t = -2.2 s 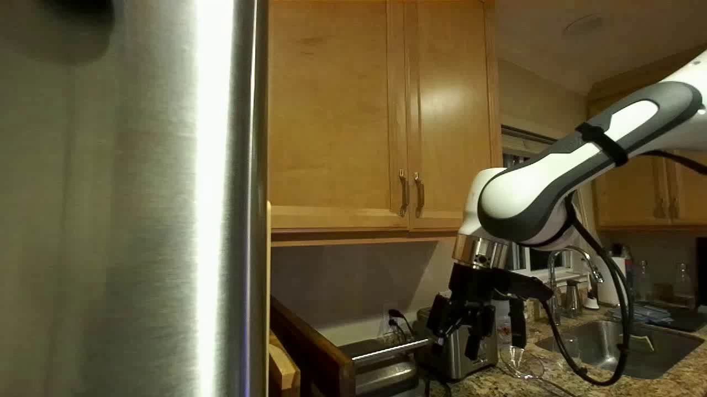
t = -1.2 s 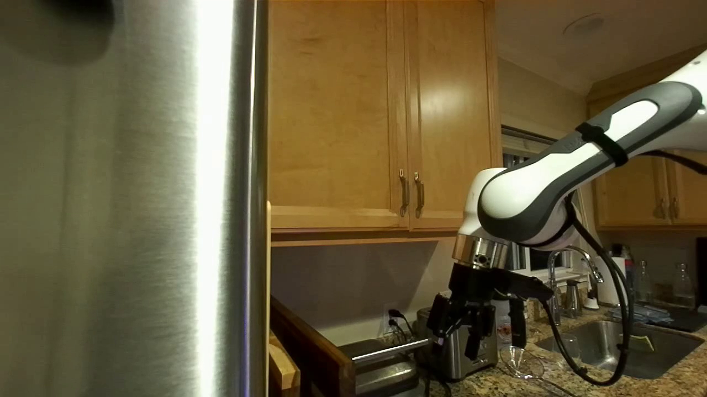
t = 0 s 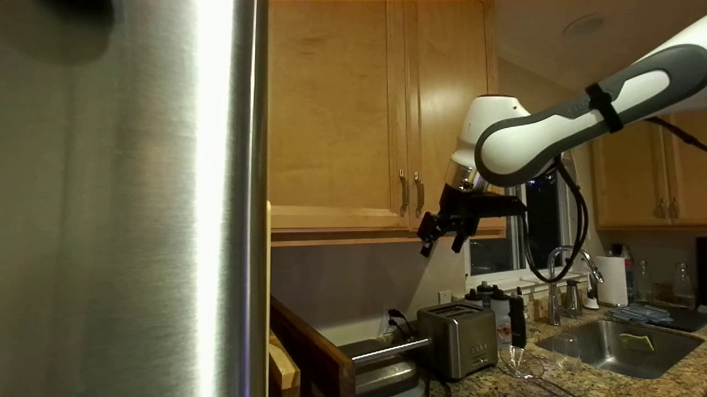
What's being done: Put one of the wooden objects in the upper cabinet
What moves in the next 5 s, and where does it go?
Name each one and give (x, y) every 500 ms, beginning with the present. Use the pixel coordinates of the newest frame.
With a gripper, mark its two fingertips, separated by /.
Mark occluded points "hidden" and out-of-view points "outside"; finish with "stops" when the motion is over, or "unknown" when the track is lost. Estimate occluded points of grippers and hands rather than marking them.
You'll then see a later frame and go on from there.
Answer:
wooden cabinet door: (453, 112) (453, 112) (453, 112) (453, 112) (453, 112) (453, 112) (453, 112) (453, 112) (463, 111) (477, 109) (492, 107)
gripper: (454, 250)/(426, 255) (451, 228)/(422, 231) (450, 217)/(422, 219) (451, 193)/(423, 193) (438, 198)/(420, 198) (433, 197)/(417, 196) (422, 197)/(417, 197) (423, 197)/(418, 197) (442, 195)/(437, 195) (490, 191)/(485, 191) (561, 194)/(543, 194)

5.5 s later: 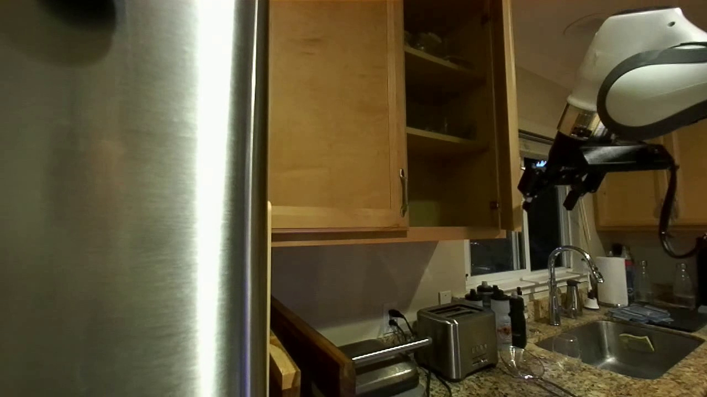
wooden cabinet door: (506, 106) (483, 107) (478, 108) (474, 109) (472, 109) (472, 109) (478, 108) (501, 107) (529, 105) (552, 105) (567, 106)
gripper: (565, 205)/(530, 207) (536, 224)/(497, 227) (483, 214)/(443, 215) (466, 202)/(429, 203) (471, 200)/(435, 205) (484, 204)/(447, 211) (495, 210)/(458, 218) (540, 207)/(499, 219) (597, 209)/(552, 224) (620, 206)/(575, 224) (601, 206)/(557, 225)

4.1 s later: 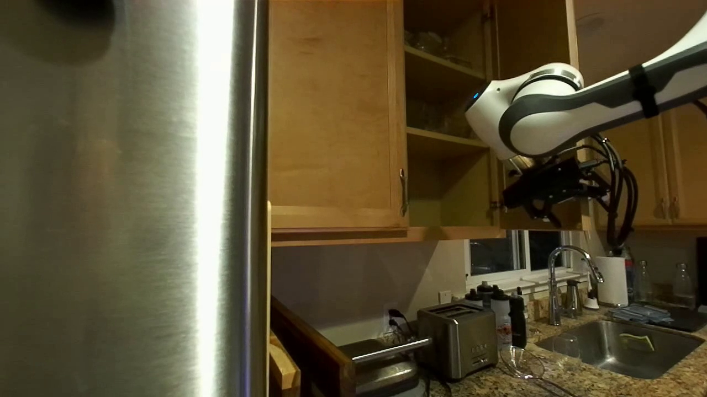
wooden cabinet door: (537, 105) (558, 106) (570, 107) (577, 108) (582, 108) stops
gripper: (604, 209)/(559, 225) (622, 205)/(577, 224) (583, 208)/(540, 224) (525, 212)/(486, 220) (489, 234)/(454, 234) (495, 260)/(462, 262) (508, 259)/(477, 265) (508, 259)/(477, 266) (506, 255)/(486, 263) (506, 252)/(505, 263) (482, 260)/(503, 276)

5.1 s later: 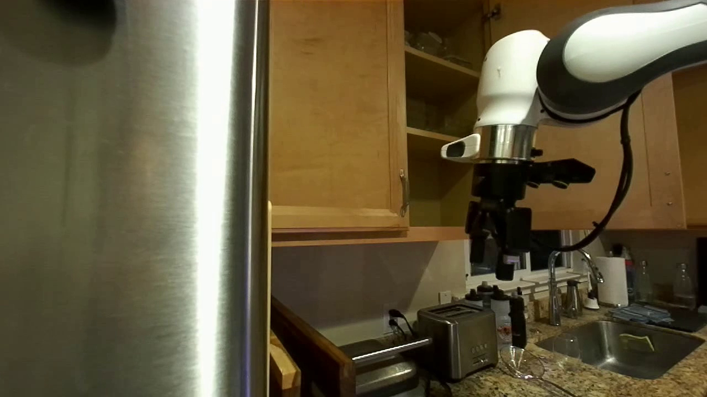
gripper: (476, 262)/(501, 279) (471, 262)/(497, 279) (452, 263)/(485, 281) (406, 265)/(449, 287) (348, 263)/(378, 283) (341, 264)/(371, 283) (340, 263)/(369, 282) (305, 231)/(324, 239) (269, 237)/(278, 248) (251, 240)/(256, 249) (252, 244)/(255, 248)

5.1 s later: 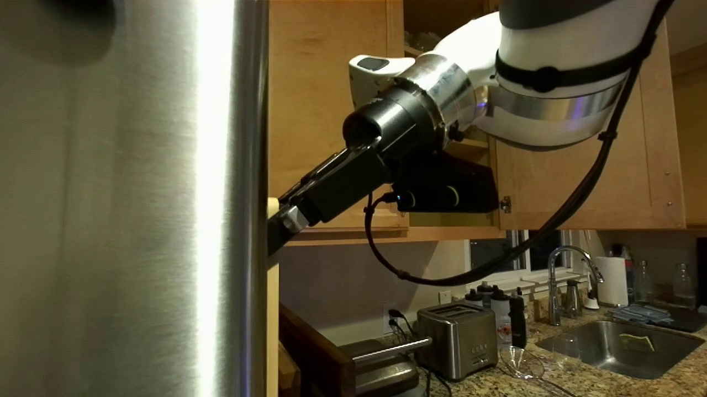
light wooden board: (270, 310) (270, 310) (265, 313) (265, 313) (265, 313) (265, 313) (265, 313) (265, 313) (265, 313) (280, 316) (328, 322)
gripper: (252, 244)/(255, 249) (255, 244)/(259, 248) (302, 238)/(302, 239) (312, 250)/(323, 253) (289, 214)/(315, 212) (259, 214)/(285, 206) (245, 221)/(262, 219) (247, 223)/(255, 224) (248, 223)/(256, 224) (274, 228)/(282, 230) (312, 242)/(320, 245)

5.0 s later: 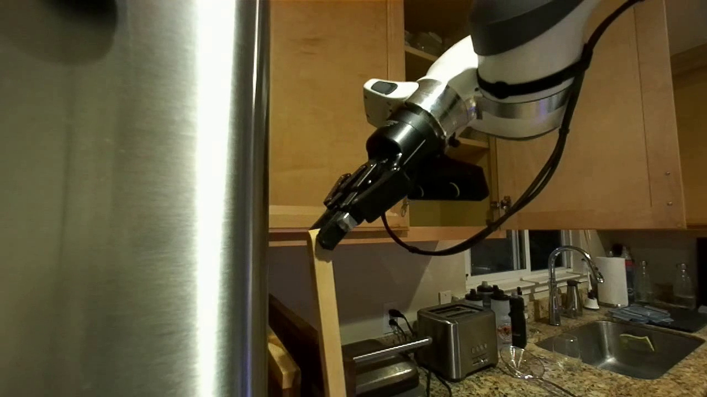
light wooden board: (328, 322) (428, 297) (490, 278) (496, 279) (493, 264) (479, 230) (464, 204) (450, 192) (434, 189) (428, 205) (425, 210)
gripper: (312, 242)/(320, 245) (394, 234)/(404, 236) (445, 225)/(456, 226) (448, 227)/(459, 227) (450, 225)/(461, 226) (456, 201)/(468, 204) (449, 189)/(460, 193) (443, 184)/(453, 187) (429, 184)/(438, 188) (422, 196)/(430, 199) (418, 200)/(426, 203)

